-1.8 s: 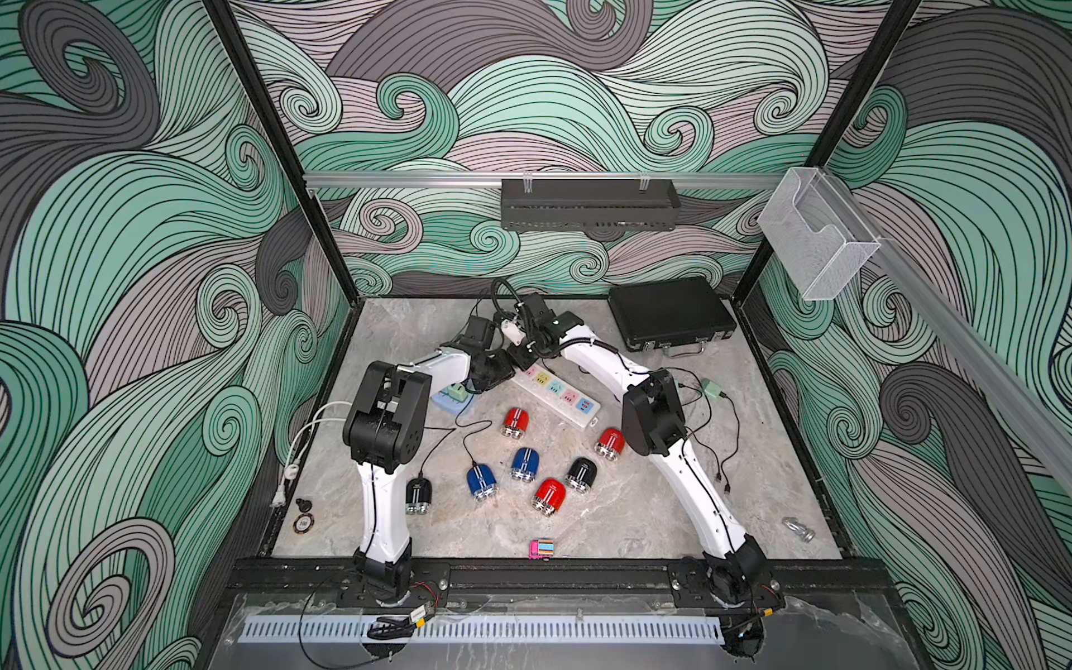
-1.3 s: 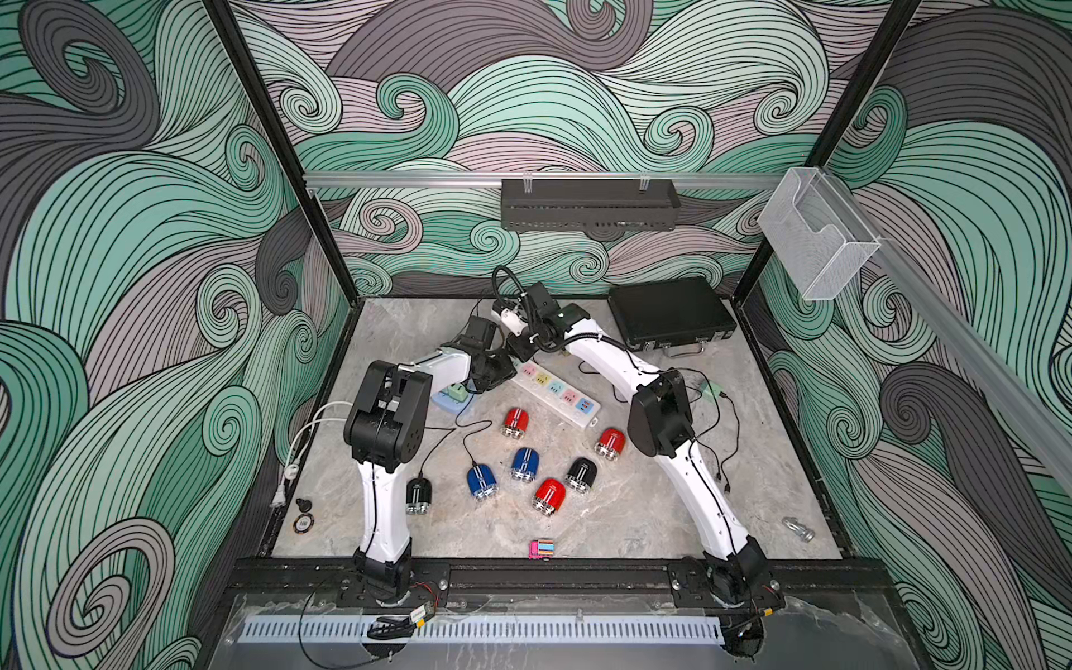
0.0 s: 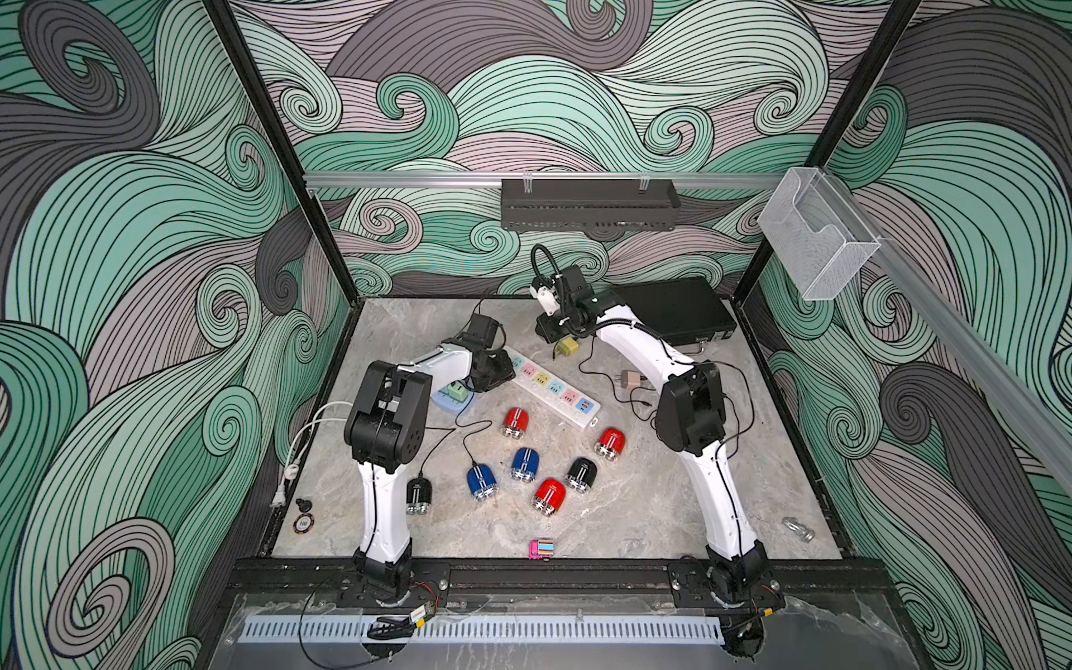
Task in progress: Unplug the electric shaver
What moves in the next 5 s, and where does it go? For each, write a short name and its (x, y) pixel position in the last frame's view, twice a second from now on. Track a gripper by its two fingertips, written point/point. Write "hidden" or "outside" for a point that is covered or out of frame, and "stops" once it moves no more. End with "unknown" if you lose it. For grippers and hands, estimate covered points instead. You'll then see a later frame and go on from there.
robot's left gripper: (501, 382)/(515, 376) (500, 384)/(513, 377) (500, 386)/(514, 379) (499, 388)/(515, 381) (497, 389)/(514, 381) (499, 384)/(518, 376) (499, 372)/(519, 365) (486, 381)/(508, 374) (466, 397)/(491, 390) (448, 431)/(475, 423) (453, 465)/(482, 457)
robot's right gripper: (539, 330)/(547, 326) (531, 338)/(539, 336) (540, 328)/(547, 329) (532, 333)/(541, 336) (533, 332)/(544, 336) (538, 331)/(550, 335) (542, 322)/(555, 326) (542, 333)/(556, 334) (542, 349)/(558, 348) (544, 383)/(560, 378) (538, 408)/(558, 400)

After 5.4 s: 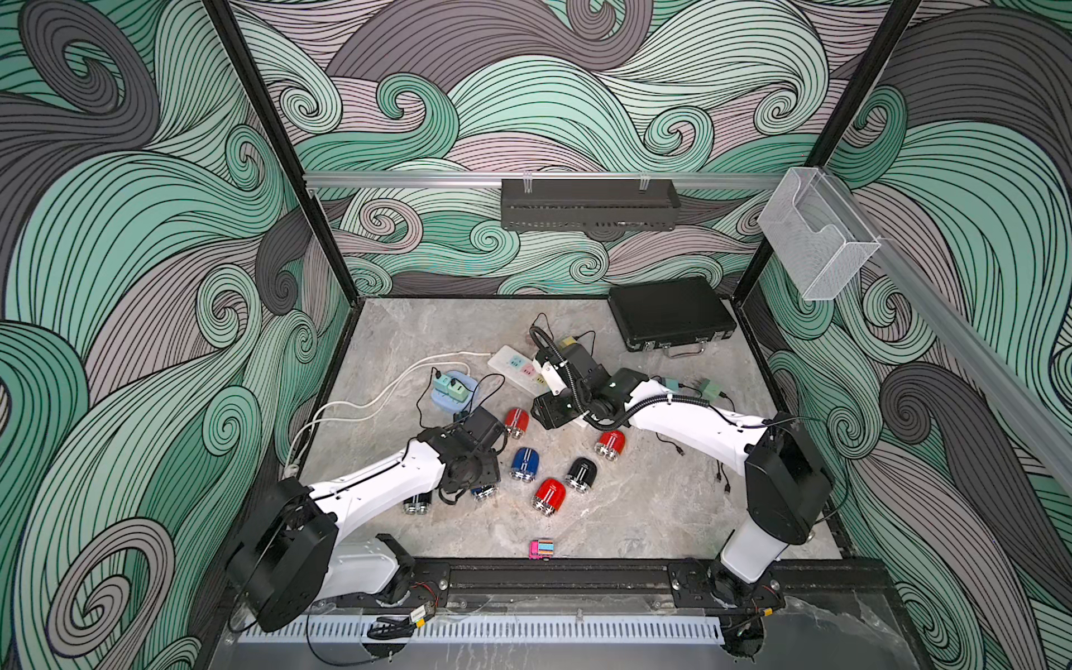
robot's right gripper: (533, 413)/(554, 403) (535, 416)/(555, 406) (534, 417)/(554, 408) (534, 421)/(554, 412) (534, 424)/(554, 416) (519, 426)/(535, 421) (492, 440)/(504, 437) (477, 449)/(488, 447) (473, 451)/(481, 450) (475, 450)/(477, 450) (477, 440)/(480, 440)

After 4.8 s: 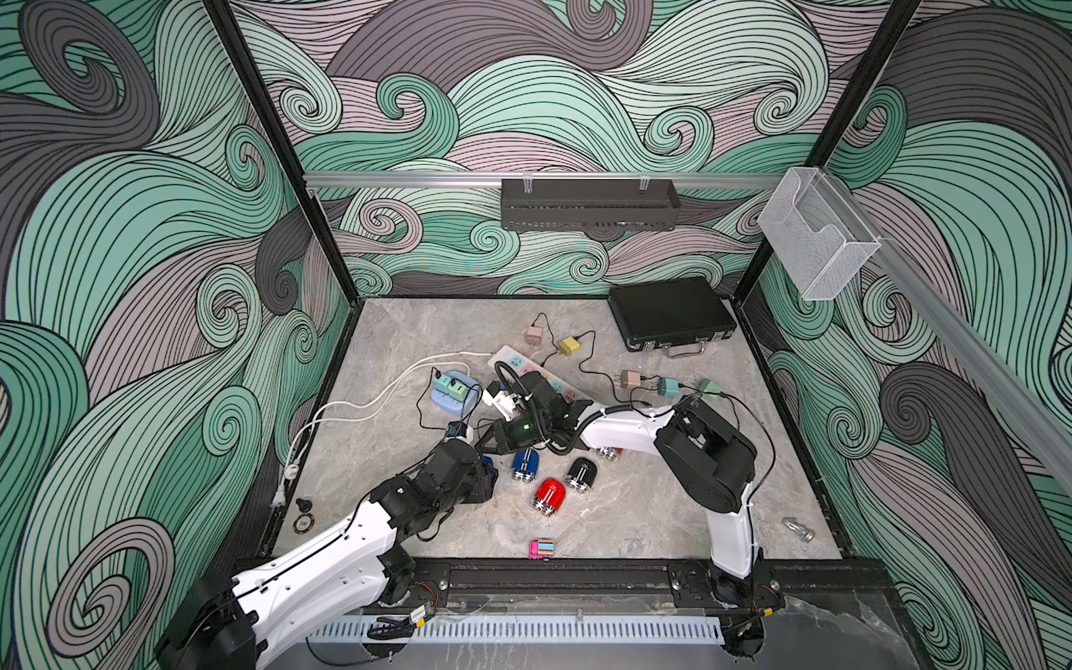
black charging cable: (472, 427) (472, 427) (472, 427) (472, 427) (472, 427) (472, 427) (472, 426) (470, 420) (470, 414) (479, 402) (479, 402)
robot's right gripper: (476, 448)/(478, 448) (477, 434)/(479, 434) (474, 436)/(483, 435) (473, 444)/(481, 443) (470, 450)/(476, 450) (472, 452)/(474, 451) (474, 449)/(475, 449) (475, 431)/(476, 431) (481, 421)/(482, 421) (503, 402)/(504, 402) (501, 404)/(503, 404)

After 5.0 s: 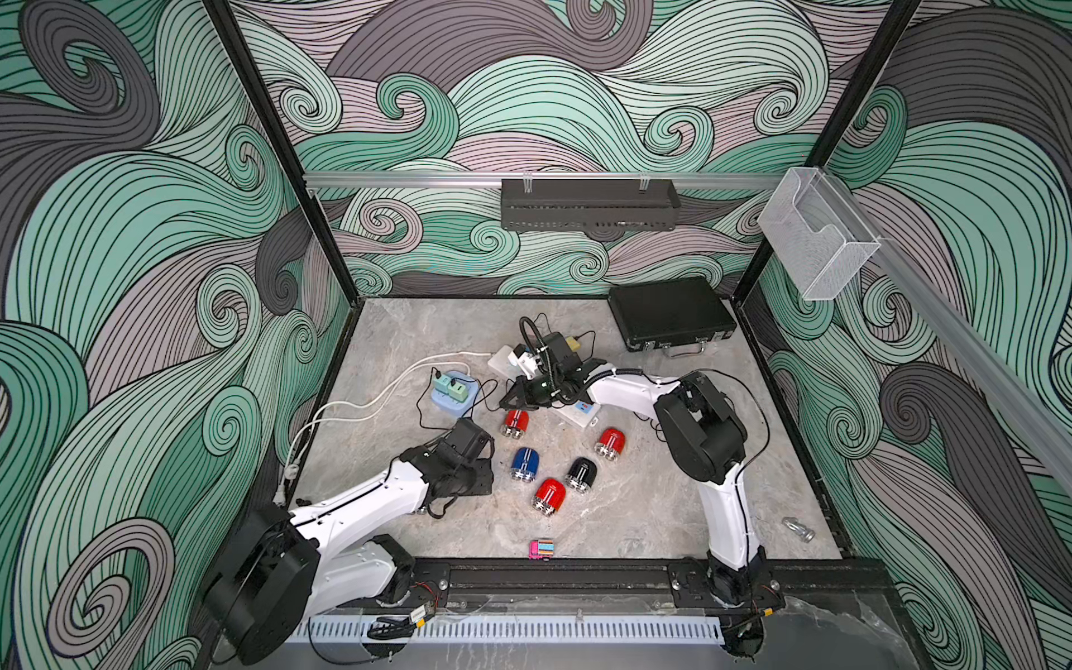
robot's left gripper: (468, 480)/(491, 479) (464, 484)/(487, 483) (465, 483)/(488, 481) (464, 483)/(487, 481) (463, 481)/(489, 479) (461, 477)/(488, 475) (453, 454)/(479, 448) (442, 434)/(466, 425) (444, 416)/(460, 408) (439, 412)/(451, 405) (437, 409)/(448, 401)
robot's right gripper: (501, 404)/(503, 404) (492, 412)/(494, 412) (491, 411)/(492, 411) (494, 411)/(495, 411) (496, 412)/(497, 412) (496, 410)/(498, 410) (493, 406)/(500, 406) (499, 406)/(511, 405) (502, 396)/(513, 394) (475, 387)/(491, 380) (470, 392)/(486, 382)

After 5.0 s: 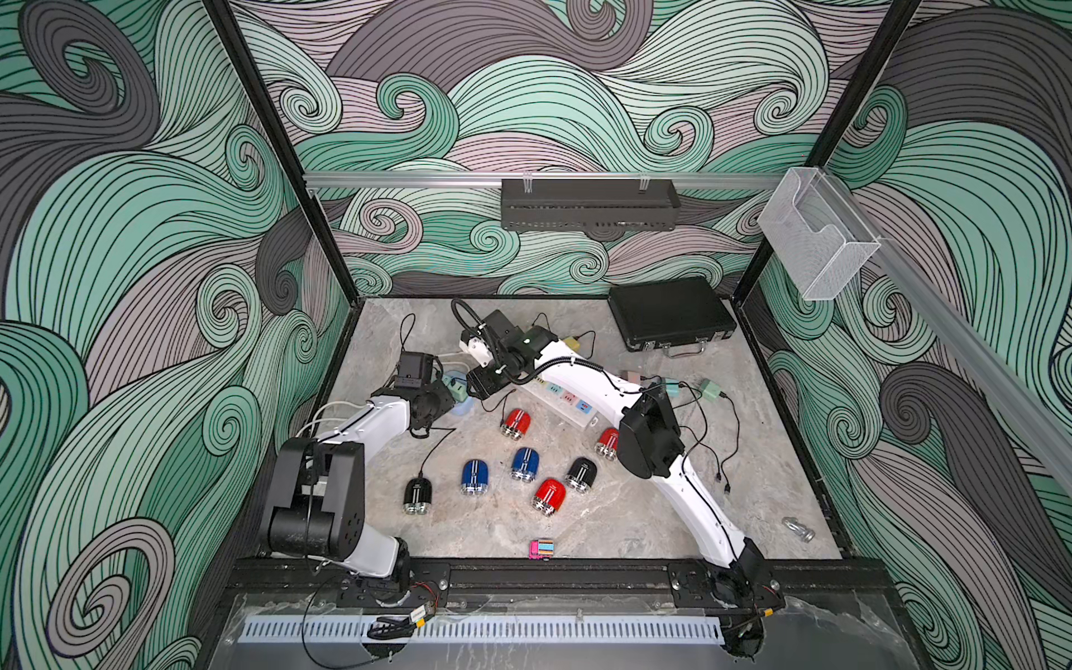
black charging cable: (486, 404) (486, 404) (486, 404) (486, 404) (486, 404) (486, 404) (486, 404) (486, 404) (488, 403) (498, 400) (509, 398)
green charger plug: (457, 392) hidden hidden hidden hidden hidden hidden hidden hidden hidden (489, 363)
robot's right gripper: (470, 392)/(486, 382) (459, 399)/(474, 386) (456, 401)/(468, 389) (452, 393)/(462, 383) (455, 394)/(461, 387) (455, 393)/(461, 387) (456, 393)/(462, 387) (459, 393)/(465, 386) (458, 390)/(464, 383) (465, 382)/(472, 374) (480, 373)/(487, 365)

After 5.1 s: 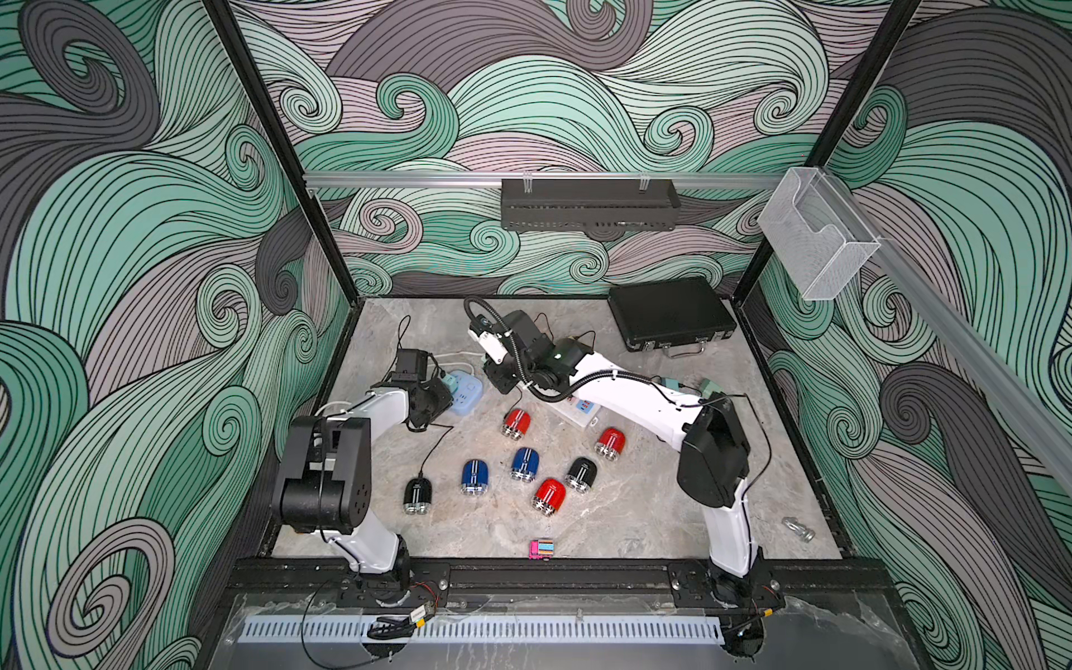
black charging cable: (511, 397) (553, 372) (638, 402) (645, 422) (632, 415) (617, 418) (611, 420) stops
green charger plug: (489, 363) (541, 327) (637, 347) (637, 387) (626, 390) (615, 398) (605, 402) (593, 400) stops
robot's right gripper: (487, 368)/(494, 361) (539, 333)/(550, 326) (632, 352)/(645, 348) (644, 395)/(656, 393) (622, 386)/(631, 388) (612, 398)/(619, 401) (601, 401)/(608, 405) (588, 397)/(594, 401) (592, 400)/(603, 408) (611, 394)/(626, 402) (616, 385)/(633, 391)

